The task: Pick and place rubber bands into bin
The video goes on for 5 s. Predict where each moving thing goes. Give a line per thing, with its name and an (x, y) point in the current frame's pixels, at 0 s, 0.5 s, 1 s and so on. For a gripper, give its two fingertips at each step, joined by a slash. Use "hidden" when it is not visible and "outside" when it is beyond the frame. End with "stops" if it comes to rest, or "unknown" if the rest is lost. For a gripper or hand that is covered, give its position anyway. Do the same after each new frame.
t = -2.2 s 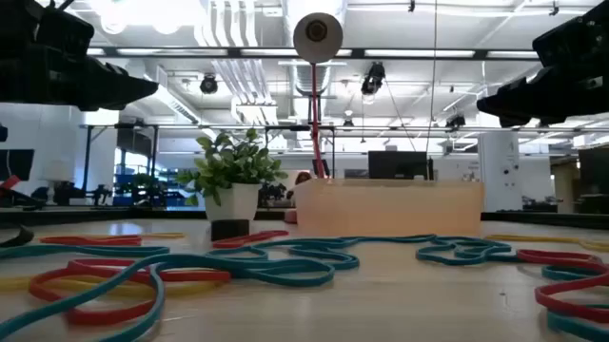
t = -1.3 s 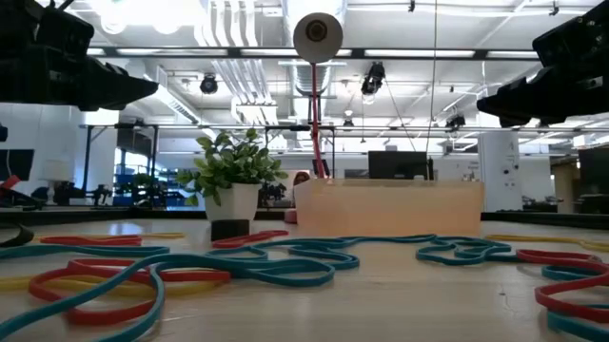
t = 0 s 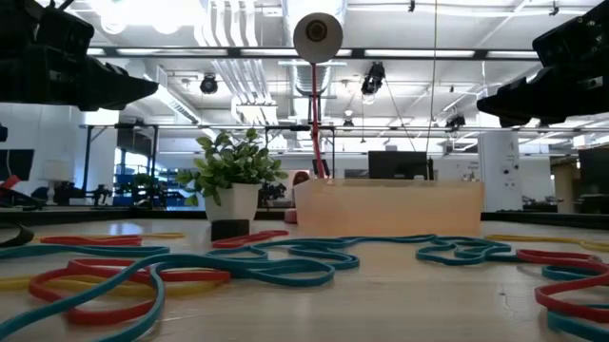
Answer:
robot's left gripper: (161, 102)/(159, 102) (161, 102)/(159, 102) (163, 66)/(162, 65) (164, 64)/(163, 62) (169, 96)/(168, 94) (164, 96)/(161, 93) (198, 137)/(196, 134) (233, 205)/(232, 204) (227, 185)/(227, 184) (224, 181)/(222, 179) (220, 228)/(216, 228)
robot's right gripper: (482, 105)/(477, 107) (482, 104)/(477, 106) (479, 53)/(474, 60) (478, 52)/(474, 59) (466, 97)/(463, 102) (490, 92)/(483, 100) (482, 117)/(476, 124) (488, 141)/(482, 147) (492, 148)/(486, 154) stops

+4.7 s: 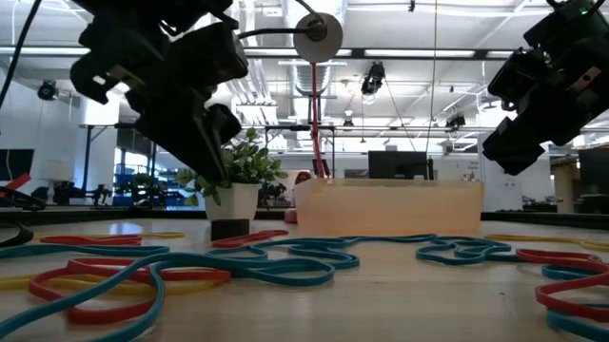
black rubber band: (230, 230) (230, 230) (230, 229) (224, 228) (240, 199) (312, 134) (344, 151) (391, 219) hidden hidden hidden
robot's left gripper: (224, 185)/(221, 184) (227, 223)/(224, 223) (225, 216)/(223, 217) (219, 238)/(216, 240) (252, 195)/(252, 195) (346, 107)/(346, 107) (355, 152)/(356, 152) (363, 130)/(369, 128) (336, 136)/(338, 132) (324, 150)/(323, 147) (309, 168)/(308, 166)
robot's right gripper: (492, 149)/(486, 156) (491, 148)/(485, 154) (491, 148)/(485, 154) (491, 148)/(485, 154) (492, 150)/(486, 156) (494, 157)/(489, 163) (488, 158)/(483, 163) (498, 153)/(492, 160) (559, 170)/(549, 176) outside outside

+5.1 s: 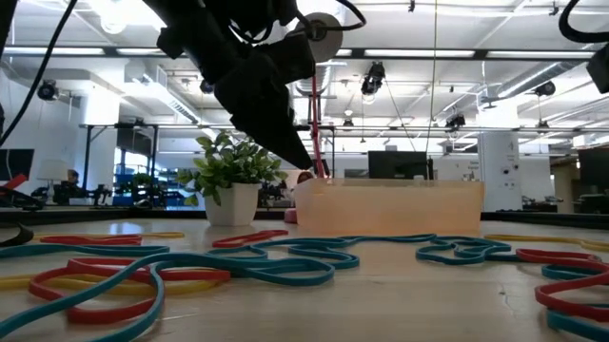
black rubber band: hidden hidden hidden hidden hidden (574, 107) (455, 77) (425, 105) hidden hidden hidden
robot's left gripper: (309, 168)/(308, 166) (309, 168)/(308, 167) (309, 168)/(308, 166) (309, 168)/(309, 166) (310, 167)/(309, 166) (311, 167)/(310, 165) (314, 164)/(314, 162) (306, 171)/(304, 169) (258, 160)/(245, 154) (256, 205)/(266, 200) (264, 237)/(276, 236)
robot's right gripper: outside outside outside outside outside (569, 102)/(569, 102) (451, 80)/(451, 80) (414, 122)/(414, 122) (412, 148)/(415, 147) (404, 135)/(409, 135) (413, 93)/(413, 96)

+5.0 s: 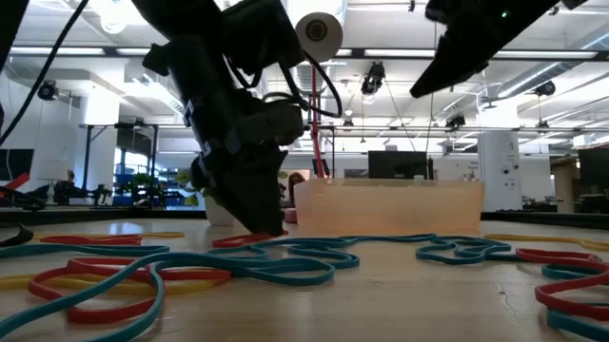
red rubber band: (250, 238) (250, 238) (249, 238) (246, 218) (288, 183) (318, 145) (339, 155) hidden hidden hidden hidden
robot's left gripper: (264, 237)/(276, 236) (246, 249)/(254, 252) (244, 248)/(244, 248) (258, 197)/(258, 197) (308, 126)/(308, 126) (353, 72)/(353, 72) (344, 117)/(344, 117) (336, 132)/(340, 135) (339, 129)/(344, 132) (343, 120)/(348, 123) (348, 107)/(353, 109)
robot's right gripper: (413, 93)/(413, 96) (419, 73)/(418, 77) (420, 75)/(419, 79) (420, 77)/(419, 80) (421, 80)/(420, 83) (436, 72)/(432, 77) (511, 84)/(501, 92) outside/(587, 183) outside outside outside

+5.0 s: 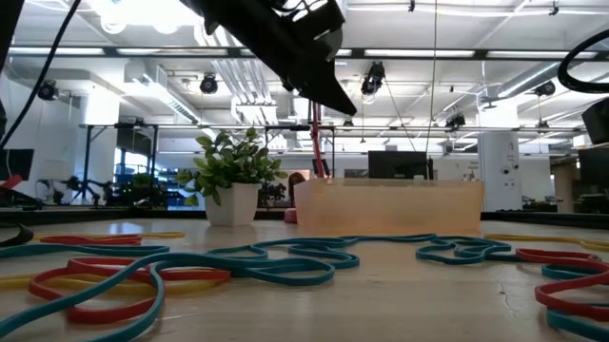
yellow rubber band: hidden hidden (540, 149) (457, 106) hidden hidden hidden hidden hidden hidden hidden
black rubber band: (14, 236) (14, 236) (14, 236) (14, 236) (14, 236) (14, 236) (14, 236) (15, 236) (16, 236) (25, 207) (268, 43)
robot's left gripper: (348, 107)/(353, 109) (338, 77)/(341, 76) (323, 64)/(323, 60) (255, 124)/(246, 120) (123, 171)/(107, 173) (73, 165)/(53, 165) (31, 175)/(13, 180) (11, 214)/outside (1, 230)/outside (28, 206)/(28, 206) (288, 47)/(288, 47)
robot's right gripper: outside outside (526, 103)/(526, 103) (430, 87)/(430, 87) (399, 110)/(399, 110) (395, 162)/(396, 161) (386, 158)/(389, 158) (384, 126)/(382, 130) (384, 102)/(380, 108) (395, 89)/(387, 94) (474, 61)/(453, 77)

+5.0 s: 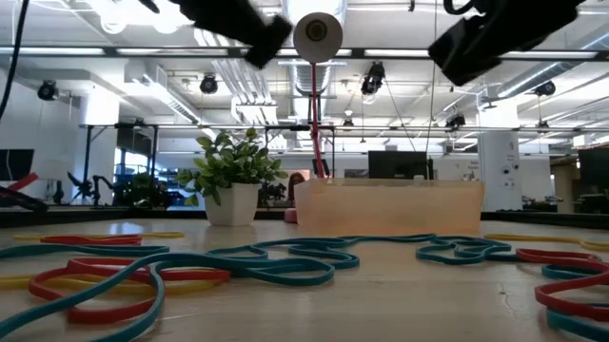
black rubber band: (268, 43) (326, 85) (366, 127) (364, 138) hidden hidden hidden hidden hidden hidden hidden
teal rubber band: (447, 245) (447, 245) (447, 245) (447, 245) (447, 245) (447, 245) (448, 245) (449, 243) (448, 244) (444, 222) (430, 245)
robot's left gripper: (288, 47)/(288, 47) (325, 88)/(325, 88) (371, 127)/(371, 127) (365, 138)/(367, 140) (361, 133)/(367, 139) (311, 113)/(311, 116) (288, 115)/(285, 116) (283, 118)/(279, 120) (271, 133)/(266, 136) (267, 138)/(263, 141) (271, 135)/(268, 137)
robot's right gripper: (474, 61)/(453, 77) (555, 48)/(527, 69) outside/(585, 86) outside/(596, 83) (597, 85)/(578, 97) (557, 157)/(542, 162) (502, 216)/(488, 210) (483, 252)/(470, 247) (477, 246)/(477, 246) (457, 158)/(457, 158) (425, 58)/(425, 58)

